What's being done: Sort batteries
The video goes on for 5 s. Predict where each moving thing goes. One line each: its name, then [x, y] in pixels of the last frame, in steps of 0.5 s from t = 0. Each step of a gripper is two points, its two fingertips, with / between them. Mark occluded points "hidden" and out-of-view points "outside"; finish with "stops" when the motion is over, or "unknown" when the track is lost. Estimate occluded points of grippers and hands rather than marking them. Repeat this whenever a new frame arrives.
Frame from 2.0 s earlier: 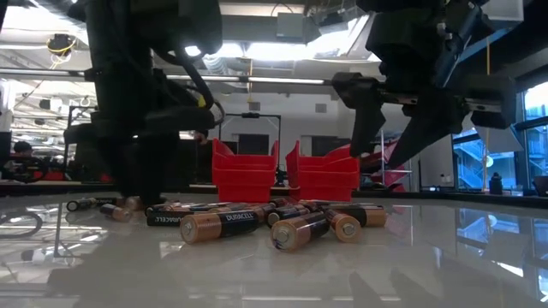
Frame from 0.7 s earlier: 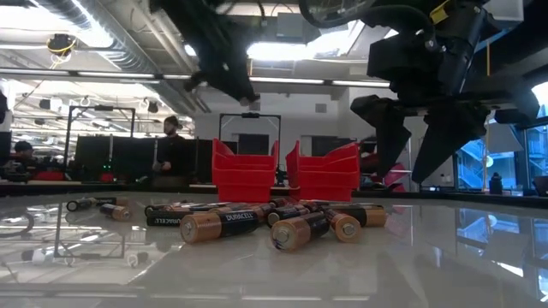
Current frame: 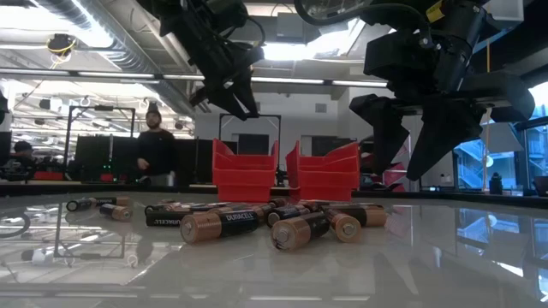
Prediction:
black and copper battery: [370, 209] [370, 209] [370, 209] [373, 209] [377, 209] [361, 143] [336, 114] [322, 119] hidden hidden hidden
robot's left gripper: [246, 118]/[255, 113] [234, 107]/[243, 102] [216, 95]/[222, 84] [208, 112]/[215, 101] [216, 99]/[222, 87] [206, 94]/[211, 82] [192, 111]/[195, 97] [191, 111]/[194, 96] [189, 110]/[192, 96] [188, 110]/[190, 96] [161, 141]/[164, 127]
robot's right gripper: [409, 178]/[376, 173] [401, 172]/[367, 167] [391, 200]/[354, 192] [393, 228]/[371, 224] [383, 225]/[380, 224] [373, 152]/[372, 151] [327, 113]/[327, 113] [320, 117]/[320, 117] [313, 125]/[316, 127] [314, 126]/[317, 128] [318, 98]/[315, 107]

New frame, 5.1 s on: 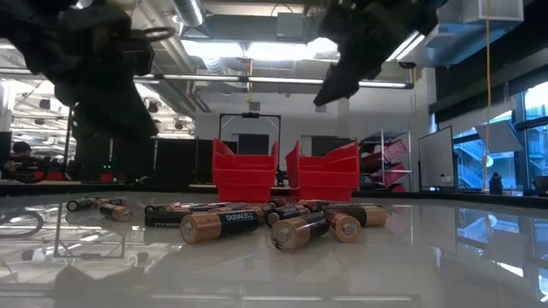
black and copper battery: [100, 202] [100, 202] [100, 202] [100, 202] [100, 202] [100, 202] [97, 201] [101, 184] [129, 86] hidden hidden
robot's left gripper: [151, 147]/[156, 135] [128, 143]/[134, 139] [118, 147]/[124, 141] [106, 158]/[114, 154] [106, 178]/[110, 176] [101, 193]/[104, 194] [94, 211]/[96, 213] [103, 198]/[103, 198] [179, 58]/[179, 57] outside outside
robot's right gripper: [322, 93]/[316, 102] [335, 72]/[322, 80] [324, 62]/[314, 73] [343, 82]/[335, 90] [350, 84]/[341, 90] [350, 84]/[341, 90] [351, 85]/[342, 90] [352, 94]/[344, 96] [288, 11]/[283, 22] outside outside

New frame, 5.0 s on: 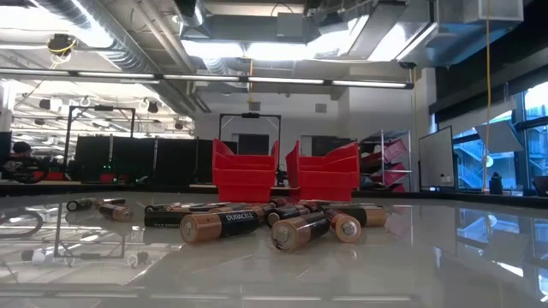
black and copper battery: hidden hidden hidden [279, 8] [307, 98] [313, 143] hidden hidden hidden hidden hidden
black and copper battery: [109, 203] [109, 203] [109, 203] [109, 203] [109, 203] [109, 203] [109, 203] [109, 203] [112, 203] [116, 203] [141, 168]
black and copper battery: [81, 204] [81, 204] [81, 204] [81, 204] [81, 204] [81, 204] [81, 204] [81, 204] [78, 204] [53, 204] hidden
robot's left gripper: outside outside outside [234, 32]/[236, 20] [179, 101]/[184, 95] [182, 96]/[187, 91] [180, 99]/[185, 94] [128, 138]/[139, 133] [103, 195]/[115, 193] [102, 219]/[110, 221] [130, 201]/[131, 201]
robot's right gripper: outside outside outside outside/[276, 0] [302, 93]/[303, 94] [308, 137]/[312, 137] [307, 135]/[313, 137] [302, 93]/[301, 99] [310, 60]/[304, 71] stops

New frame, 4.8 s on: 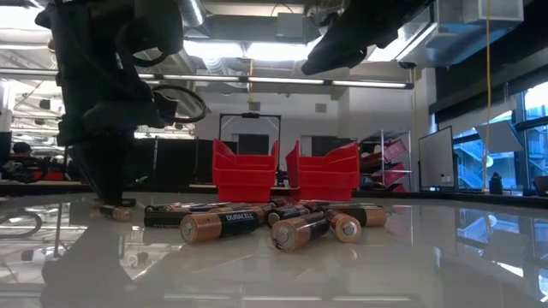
black and copper battery: [115, 203] [181, 116] [230, 48] [253, 6] [255, 4] [254, 2] [255, 2] [256, 3] [256, 8] [255, 12] [253, 16]
robot's left gripper: [113, 216]/[114, 216] [189, 130]/[189, 129] [239, 33]/[239, 31] [259, 6]/[259, 4] [261, 5]/[261, 3] [261, 1]/outside outside [261, 2]/[261, 1] [259, 12]/[259, 10] [261, 13]/[261, 11] [259, 19]/[259, 18]
robot's right gripper: [309, 61]/[304, 72] [287, 41]/[286, 54] outside/[265, 14] outside outside/[262, 3] outside outside outside/[261, 0] outside/[260, 6] outside/[249, 8] outside/[242, 18]

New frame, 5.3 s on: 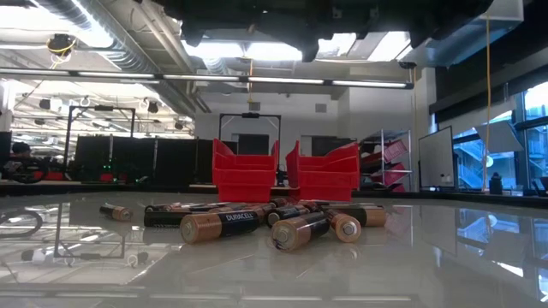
black and copper battery: [253, 18] [253, 18] [269, 49] [294, 99] [307, 119] [316, 130] hidden hidden hidden hidden hidden
robot's left gripper: [258, 21]/[258, 20] [257, 23]/[258, 21] [256, 32]/[257, 26] [227, 81]/[231, 72] [220, 83]/[225, 73] [221, 85]/[228, 74] [219, 85]/[226, 74] [200, 125]/[197, 118] [209, 156]/[206, 153] [216, 157]/[215, 154] [218, 156]/[218, 152]
robot's right gripper: [245, 4]/[247, 22] [247, 5]/[249, 17] [250, 12]/[251, 14] [285, 86]/[286, 87] [307, 121]/[308, 121] [308, 124]/[312, 124] [310, 122]/[316, 121] [303, 74]/[296, 85] [308, 134]/[308, 142] [324, 163]/[329, 167] [327, 188]/[333, 189]

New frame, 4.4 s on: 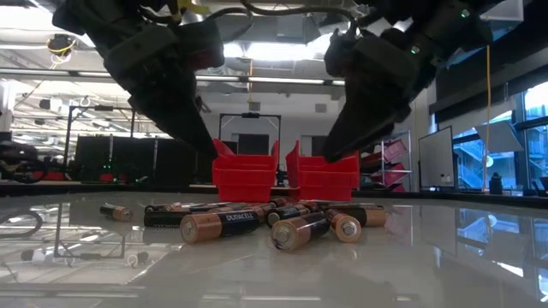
black and copper battery: [335, 206] [335, 206] [335, 206] [342, 206] [331, 134] [280, 84] [253, 100] [250, 115] hidden hidden hidden
robot's left gripper: [214, 158]/[214, 155] [219, 155]/[218, 152] [219, 155]/[219, 151] [218, 155]/[217, 151] [215, 148]/[215, 145] [210, 122]/[212, 119] [205, 120]/[206, 117] [189, 138]/[190, 136] [107, 147]/[105, 141] outside [90, 92]/[73, 71]
robot's right gripper: [323, 155]/[327, 161] [327, 188]/[333, 189] [329, 206]/[336, 205] [341, 227]/[343, 226] [320, 143]/[321, 144] [266, 69]/[268, 71] [244, 106]/[246, 107] [243, 105]/[251, 110] [277, 99]/[280, 105] [306, 110]/[304, 109] [319, 126]/[315, 122]

